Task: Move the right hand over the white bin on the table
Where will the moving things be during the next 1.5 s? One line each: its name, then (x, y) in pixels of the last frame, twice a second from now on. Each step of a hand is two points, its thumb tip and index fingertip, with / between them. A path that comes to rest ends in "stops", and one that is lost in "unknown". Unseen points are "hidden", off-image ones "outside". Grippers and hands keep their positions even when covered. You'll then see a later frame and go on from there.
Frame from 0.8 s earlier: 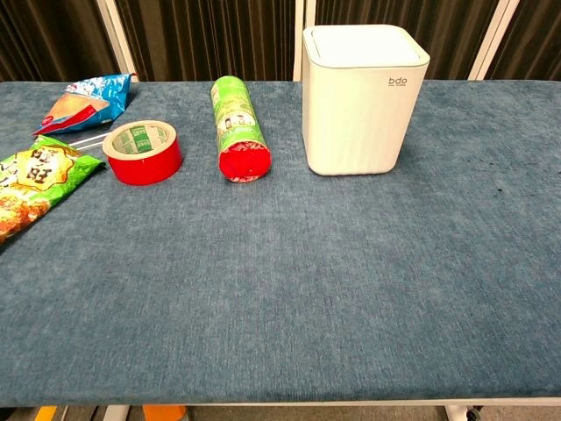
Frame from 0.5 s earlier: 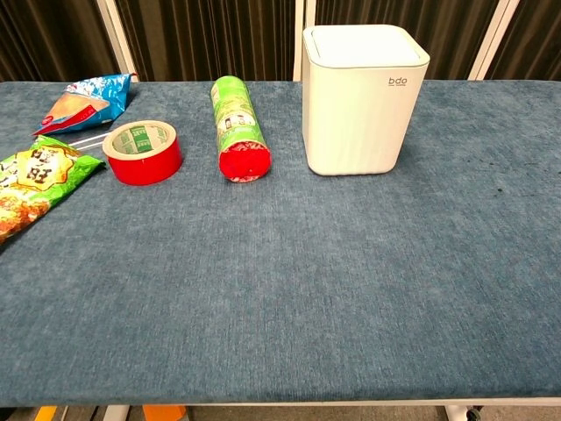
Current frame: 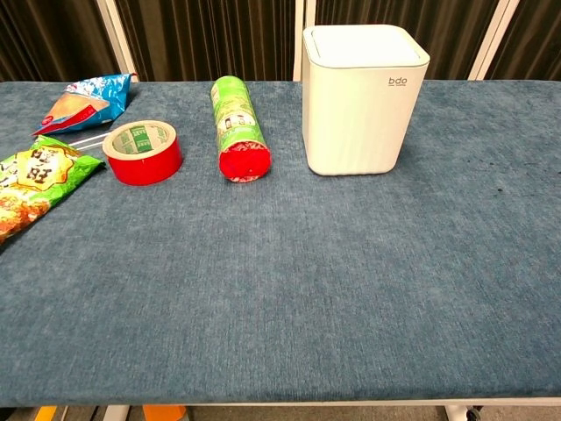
right robot hand: outside outside (403, 95)/(360, 50) (422, 55)/(382, 5)

